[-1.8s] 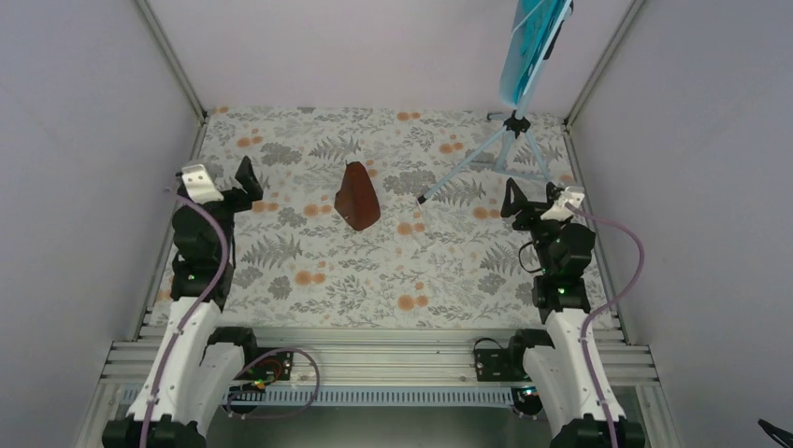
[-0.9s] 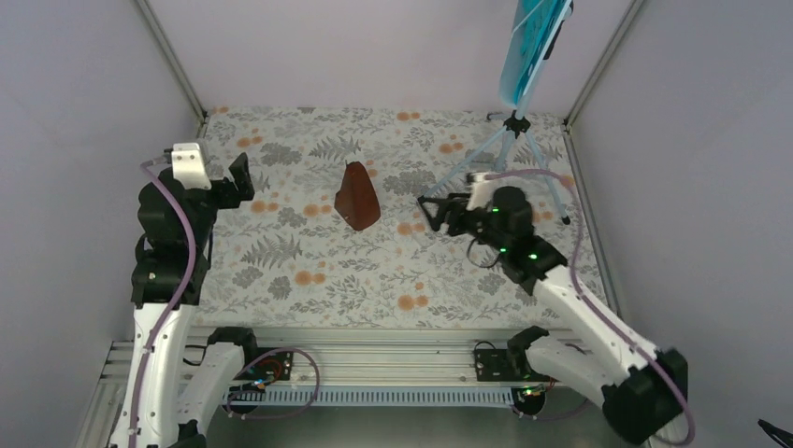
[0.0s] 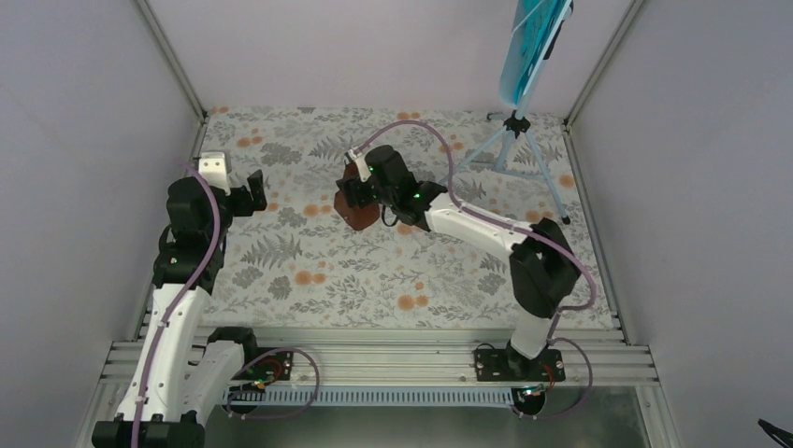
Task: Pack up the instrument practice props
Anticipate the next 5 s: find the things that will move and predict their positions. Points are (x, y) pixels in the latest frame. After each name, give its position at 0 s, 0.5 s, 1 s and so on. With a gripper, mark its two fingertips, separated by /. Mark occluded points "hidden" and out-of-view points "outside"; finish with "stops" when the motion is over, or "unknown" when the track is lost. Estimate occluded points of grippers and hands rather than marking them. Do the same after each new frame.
brown metronome: (357, 198) (354, 198) (359, 216) (361, 250) stops
robot's right gripper: (338, 183)/(365, 168) (343, 186)/(361, 175) (348, 207)/(363, 192) (351, 246)/(364, 228) (364, 257)/(391, 228) (371, 292)/(402, 275) (367, 288)/(399, 275) (390, 254)/(424, 248) (381, 249)/(412, 240) (358, 229)/(393, 232) (346, 235)/(378, 236)

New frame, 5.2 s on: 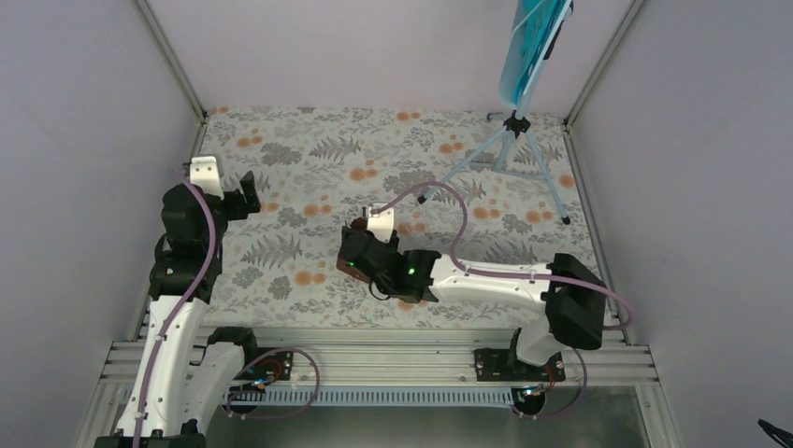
robot's left gripper: (203, 177)/(250, 173) (204, 177)/(251, 173) (209, 176)/(255, 174) (212, 176)/(258, 175) (212, 177)/(258, 176) (214, 175)/(260, 174) (220, 161)/(265, 159) (224, 118)/(268, 120) (218, 117)/(264, 120) stops
robot's right gripper: (344, 229)/(374, 229) (346, 229)/(366, 227) (352, 239)/(369, 229) (345, 250)/(374, 225) (351, 263)/(387, 246) (371, 253)/(407, 239) (373, 259)/(401, 228) (357, 244)/(382, 211) (350, 237)/(377, 206) (355, 231)/(383, 206) (360, 228)/(382, 210)

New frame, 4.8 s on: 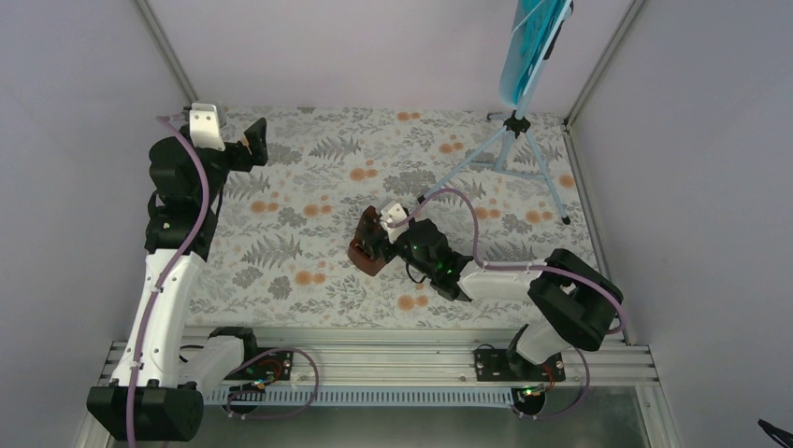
robot's left gripper: (217, 117)/(263, 120) (217, 117)/(264, 121) (218, 117)/(264, 121) (218, 117)/(264, 121) (218, 117)/(264, 121) (219, 117)/(264, 121) (219, 117)/(265, 121) (282, 127)/(314, 143) (348, 214)/(367, 238) (362, 223)/(380, 249) (364, 217)/(382, 242)
robot's right gripper: (359, 228)/(382, 208) (362, 230)/(382, 213) (364, 229)/(382, 214) (365, 227)/(382, 213) (365, 224)/(383, 210) (364, 220)/(383, 205) (361, 223)/(390, 196) (436, 200)/(473, 188) (443, 219)/(476, 206) (444, 227)/(475, 212) (443, 229)/(474, 213)

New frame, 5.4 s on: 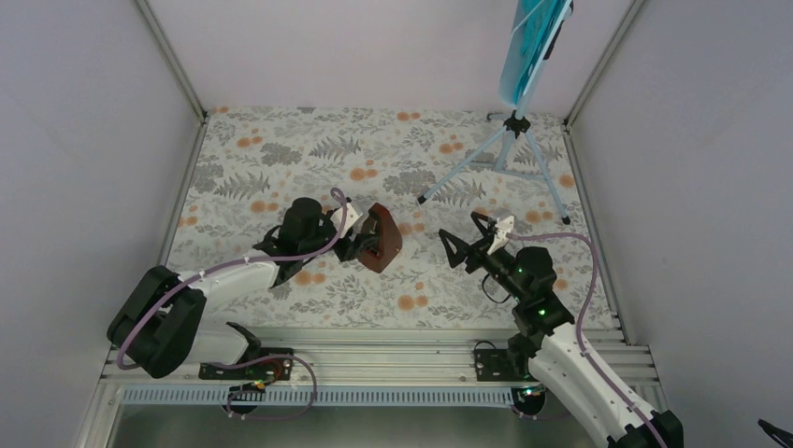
robot's left gripper: (367, 220)/(378, 237) (367, 219)/(379, 238) (349, 223)/(368, 243) (354, 232)/(369, 248) (361, 236)/(376, 251) (356, 255)/(373, 271) (348, 243)/(368, 261) (326, 154)/(360, 177) (296, 138)/(338, 163) (294, 147)/(336, 171) (294, 147)/(336, 171)
robot's right gripper: (441, 231)/(471, 214) (439, 232)/(470, 216) (434, 242)/(460, 230) (424, 252)/(437, 249) (402, 242)/(412, 239) (383, 233)/(394, 231) (391, 226)/(409, 221) (412, 239)/(445, 233) (409, 249)/(437, 242) (404, 252)/(427, 244) (405, 241)/(422, 235)

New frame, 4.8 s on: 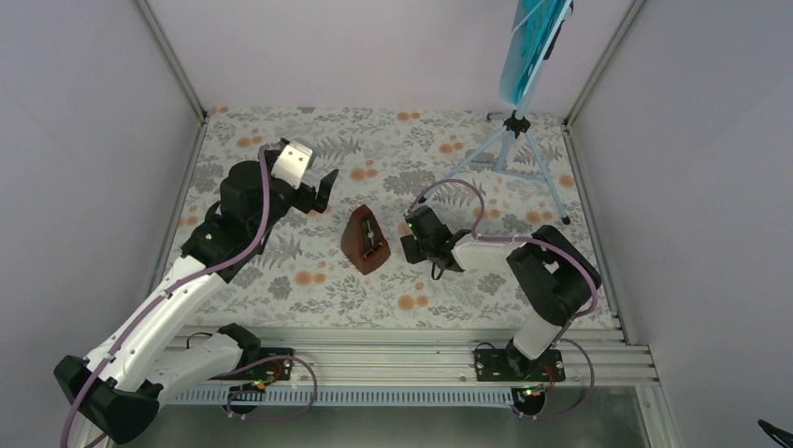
clear plastic cover: hidden hidden (416, 203) (395, 215) (380, 235) (403, 281) (446, 352) (460, 374) (463, 375) stops
robot's left gripper: (295, 147)/(336, 171) (293, 149)/(334, 172) (302, 151)/(341, 179) (346, 174)/(361, 209) (349, 206)/(357, 228) (356, 231)/(358, 243) (356, 243)/(359, 253) (338, 215)/(354, 229) (328, 188)/(349, 205) (326, 189)/(347, 206) (378, 242)/(391, 257)
robot's right gripper: (405, 245)/(425, 238) (408, 241)/(425, 236) (415, 224)/(432, 218) (406, 237)/(419, 226) (396, 263)/(404, 249) (395, 266)/(401, 251) (392, 267)/(398, 253) (400, 286)/(415, 277) (395, 357)/(421, 345) (416, 360)/(449, 360) (431, 344)/(462, 351)

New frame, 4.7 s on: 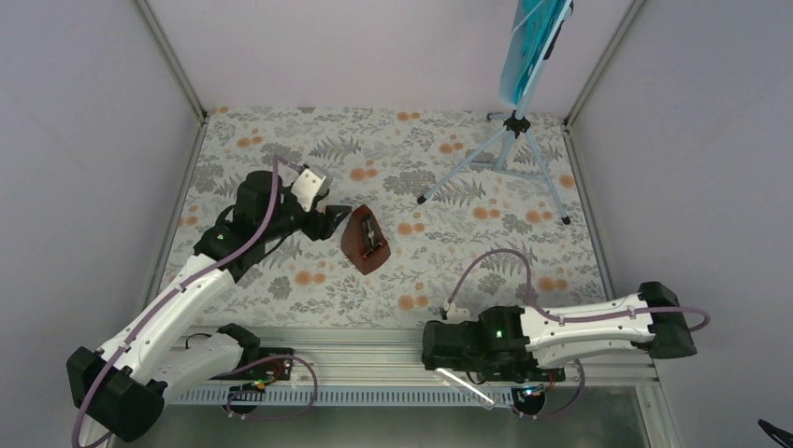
clear plastic cover: (468, 377) (468, 377) (468, 377) (468, 377) (468, 377) (471, 379) (471, 379) (462, 327) (429, 225) (407, 182) (410, 182)
robot's left gripper: (329, 192)/(350, 209) (402, 293)/(412, 308) (421, 325)/(430, 336) (441, 347)/(451, 357) (450, 354)/(460, 363) (452, 364)/(458, 370) (457, 366)/(459, 368) (449, 317)/(451, 319) (422, 229)/(425, 231) (390, 185)/(393, 188) (396, 187)/(399, 191)
robot's right gripper: (423, 359)/(457, 361) (432, 326)/(460, 336) (435, 244)/(461, 257) (434, 210)/(461, 219) (433, 205)/(460, 213) (431, 204)/(457, 211) (430, 203)/(457, 210) (440, 178)/(473, 184) (459, 167)/(483, 175) (449, 184)/(453, 204) (443, 171)/(436, 193)

